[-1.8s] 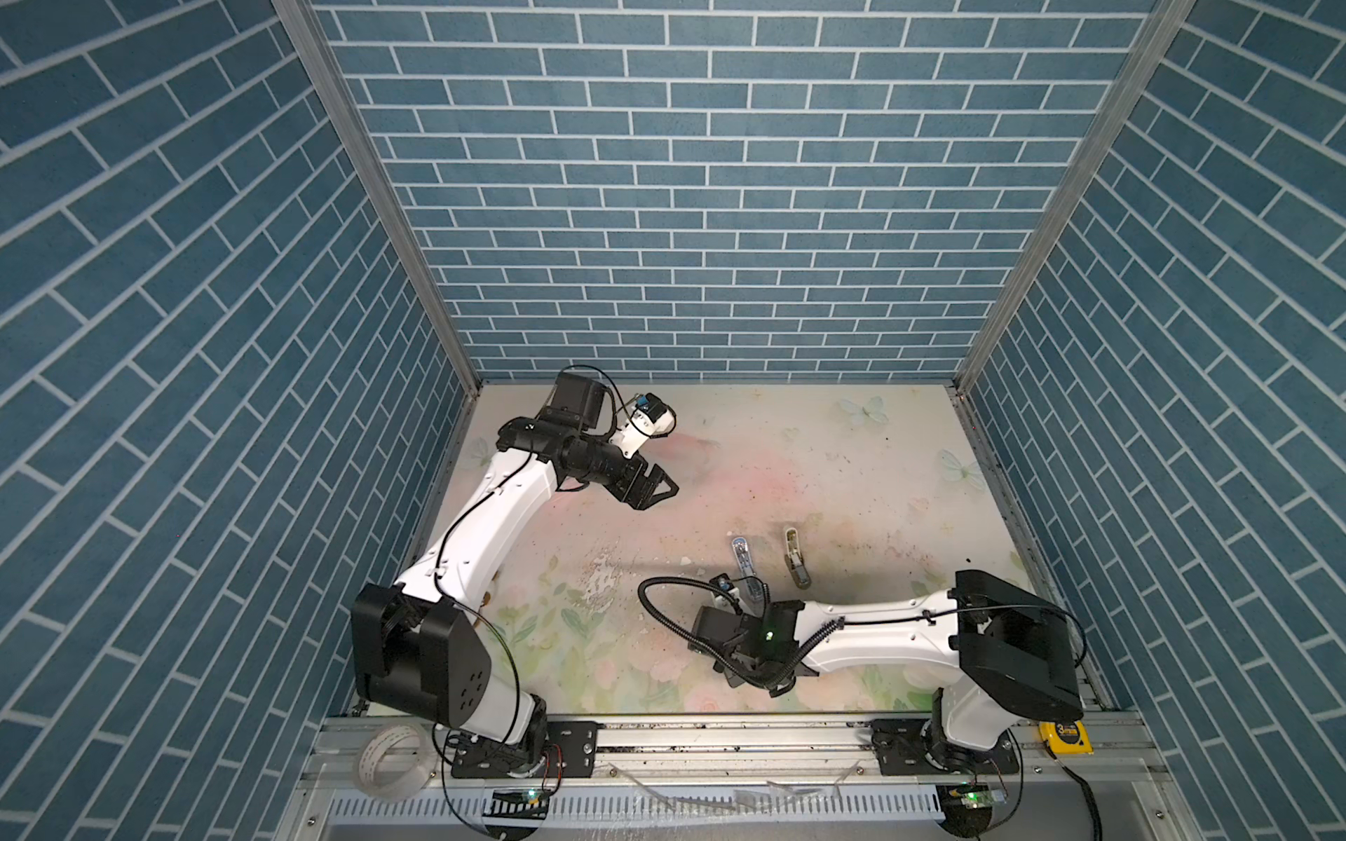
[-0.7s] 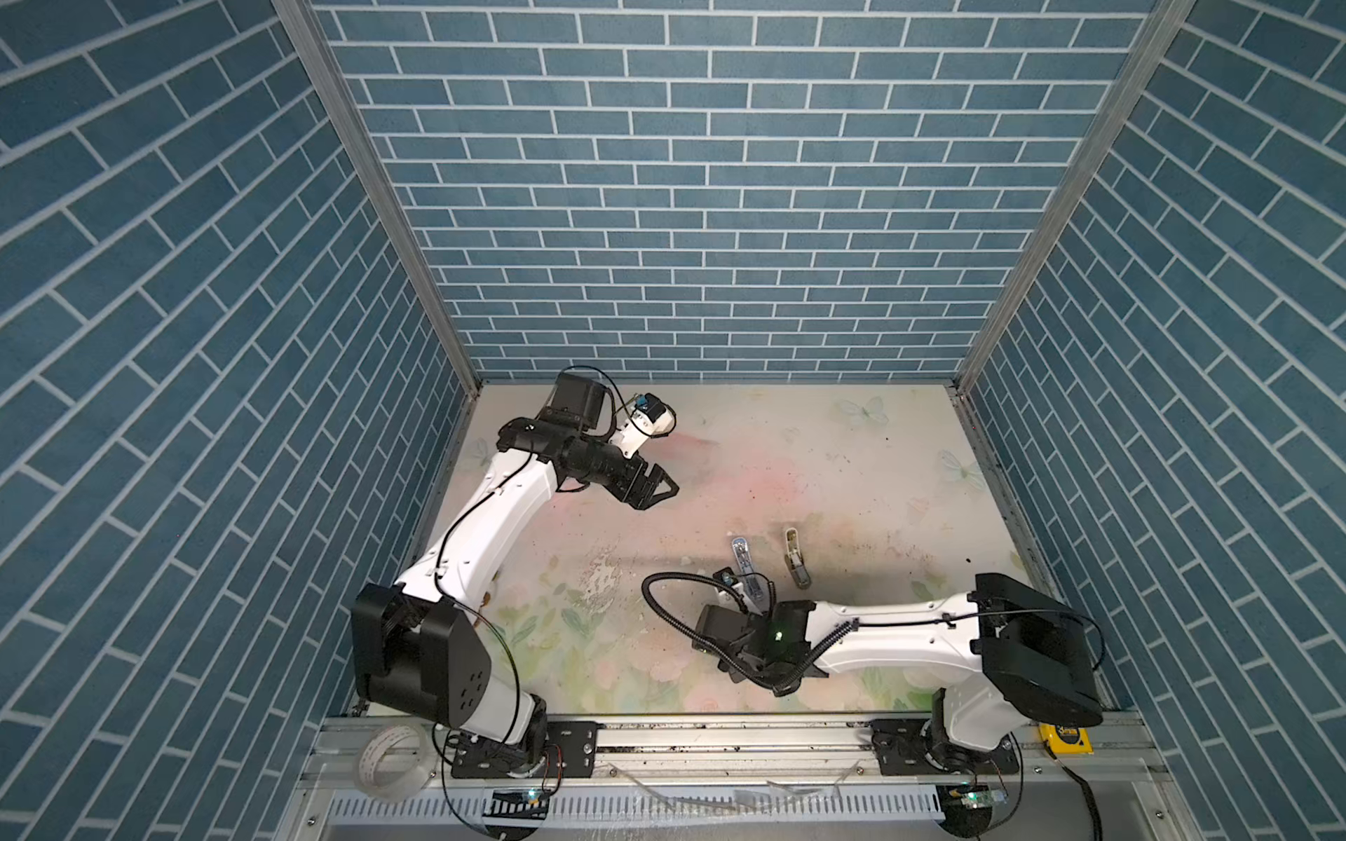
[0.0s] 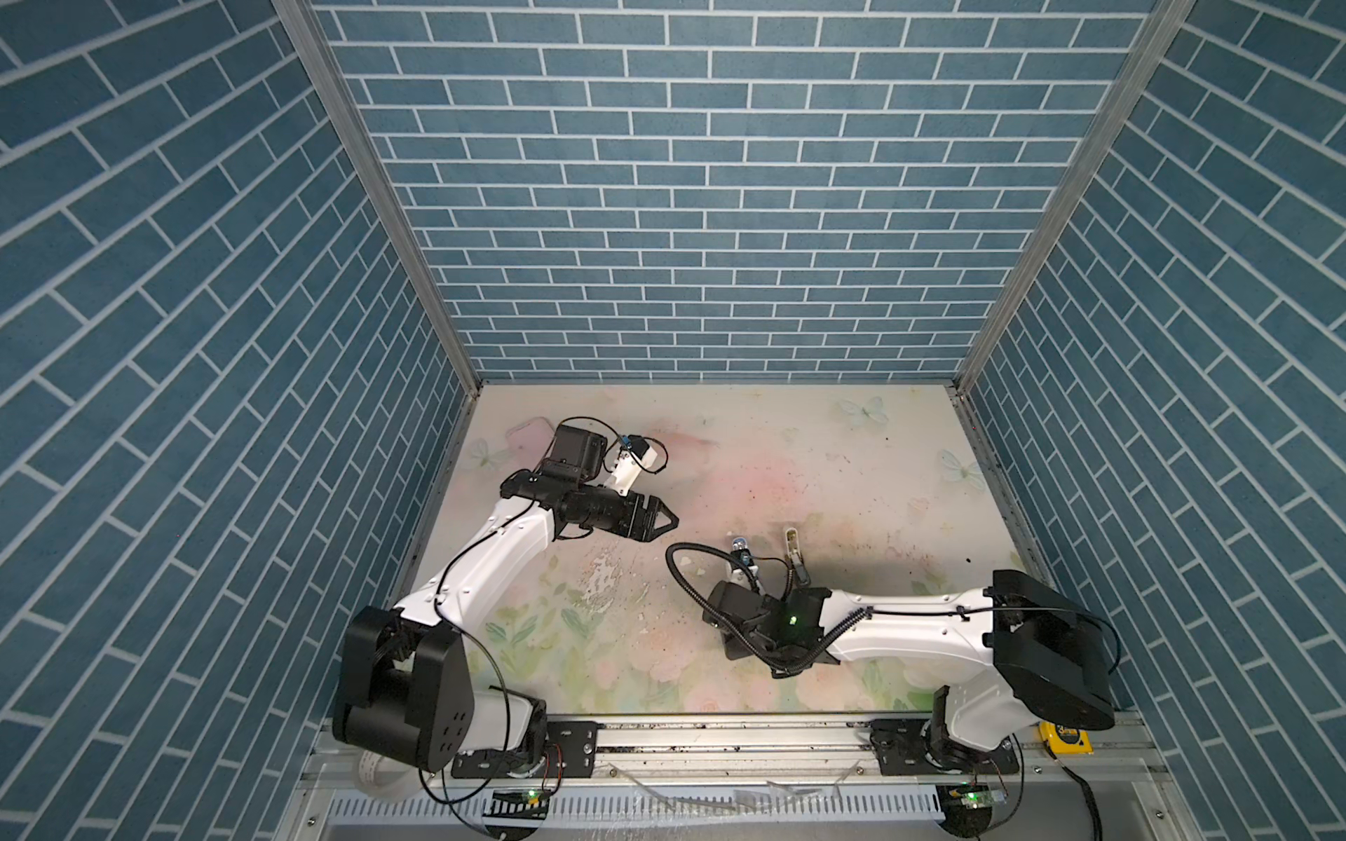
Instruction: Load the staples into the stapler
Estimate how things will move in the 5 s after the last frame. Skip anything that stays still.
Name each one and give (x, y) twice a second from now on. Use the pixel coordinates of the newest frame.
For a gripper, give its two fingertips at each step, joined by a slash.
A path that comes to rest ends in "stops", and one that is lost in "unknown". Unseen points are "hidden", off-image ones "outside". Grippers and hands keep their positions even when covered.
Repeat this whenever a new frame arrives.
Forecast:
robot's left gripper: (645, 514)/(676, 522) (666, 550)/(693, 558) (693, 591)/(718, 600) (709, 600)/(733, 615) (715, 595)/(738, 610) (721, 597)/(742, 611) (718, 595)/(739, 609) (693, 535)/(718, 550) (651, 483)/(677, 493) stops
robot's right gripper: (733, 623)/(739, 622) (738, 618)/(744, 618) (744, 612)/(750, 612) (746, 614)/(751, 614) (745, 619)/(751, 619) (745, 619)/(750, 619) (744, 617)/(750, 617) (754, 619)/(759, 619) (749, 589)/(755, 588) (748, 571)/(753, 570) (745, 571)/(750, 569)

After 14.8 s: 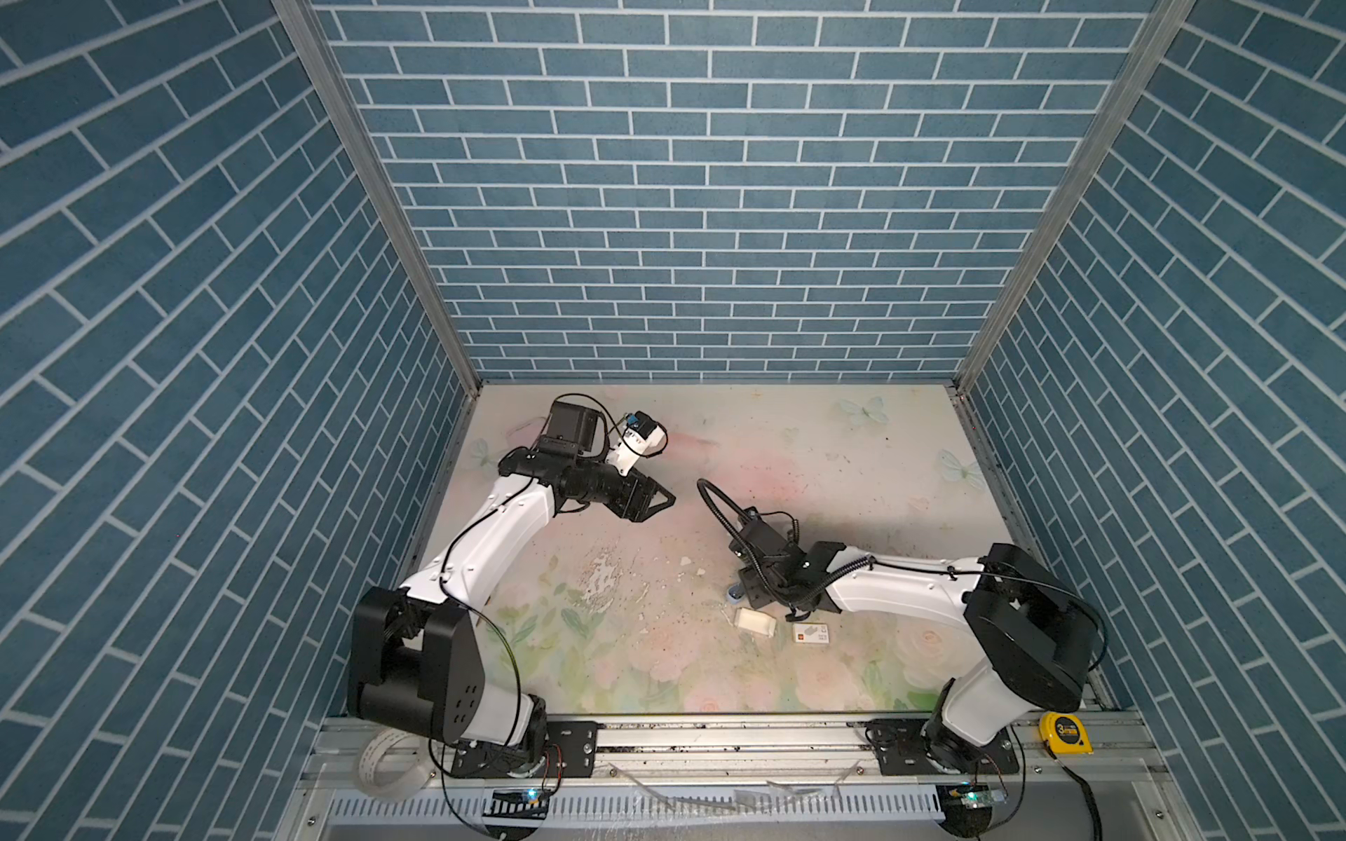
robot's left gripper: (648, 483)/(673, 500) (648, 485)/(672, 502) (648, 485)/(672, 502) (647, 481)/(673, 500) (636, 474)/(664, 494) (636, 474)/(665, 494) (636, 472)/(666, 494) (636, 479)/(665, 500) (636, 478)/(665, 500) (635, 478)/(664, 501) (605, 470)/(635, 487)
robot's right gripper: (754, 575)/(762, 571) (753, 573)/(762, 569) (756, 566)/(766, 561) (764, 589)/(773, 585) (754, 605)/(763, 601) (733, 594)/(744, 589) (748, 571)/(768, 564) (750, 594)/(769, 585) (753, 596)/(770, 586) (750, 593)/(763, 585) (733, 588)/(742, 581)

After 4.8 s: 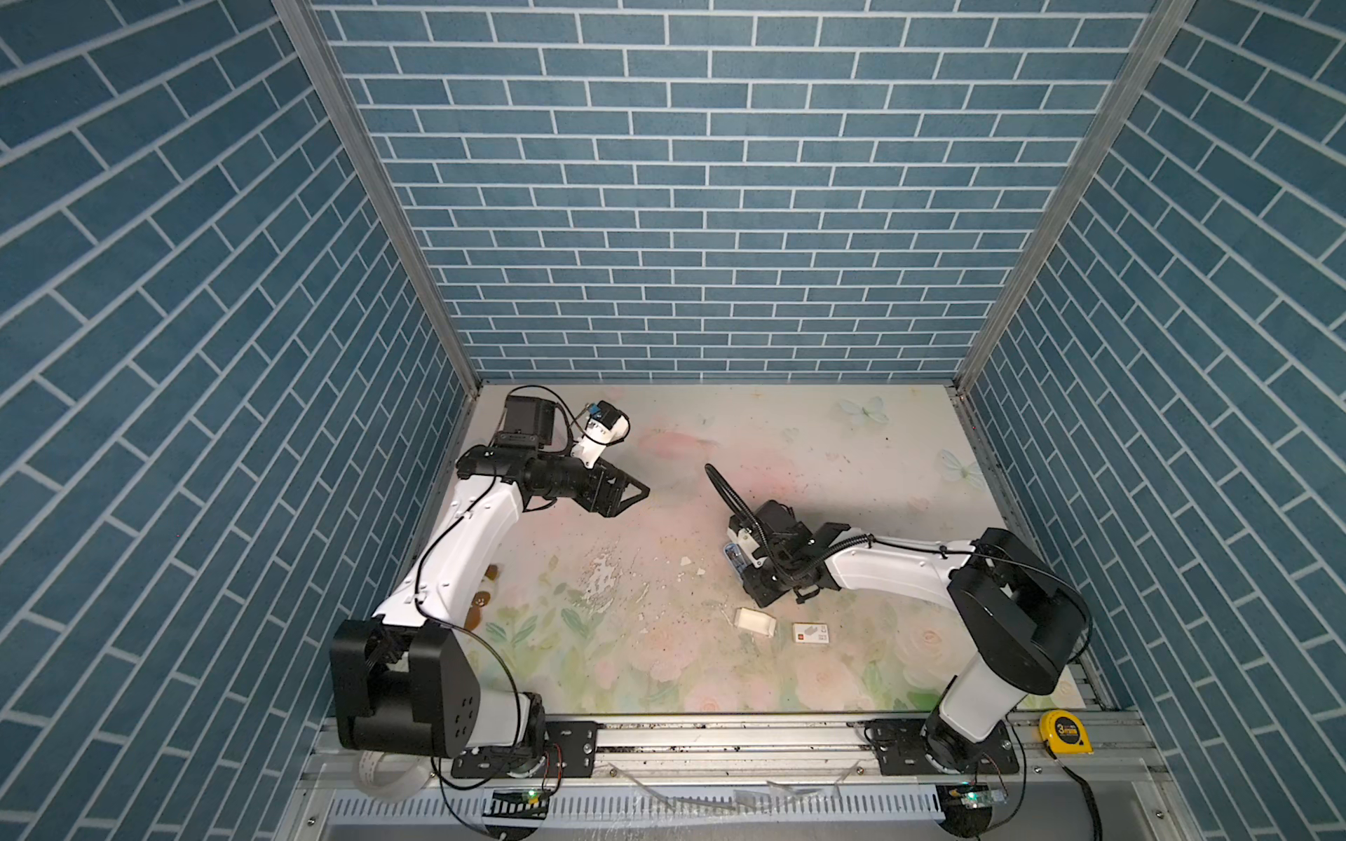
blue stapler: (742, 566) (728, 567) (714, 568) (700, 570) stops
robot's right gripper: (745, 590)/(755, 583) (708, 590)/(717, 581) (711, 598)/(725, 583) (718, 602)/(731, 588) (713, 595)/(723, 583) (715, 596)/(727, 583) (725, 586)/(733, 584) (726, 585)/(735, 588) (716, 588)/(724, 592) stops

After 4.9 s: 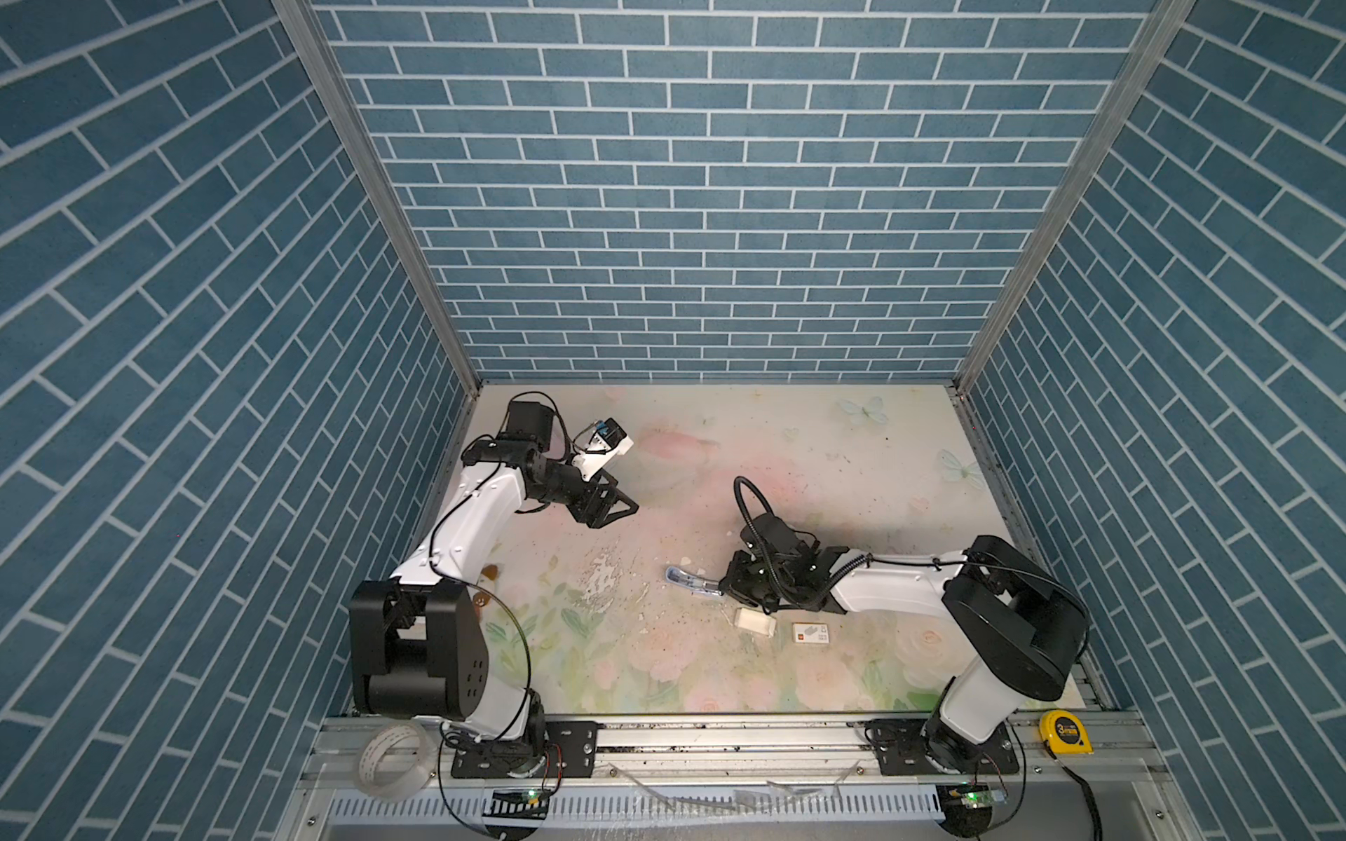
robot's left gripper: (617, 485)/(636, 509) (620, 501)/(632, 529) (649, 556)/(649, 588) (660, 562)/(663, 590) (671, 560)/(675, 584) (674, 566)/(677, 582) (676, 572)/(678, 584) (688, 572)/(689, 583) stops

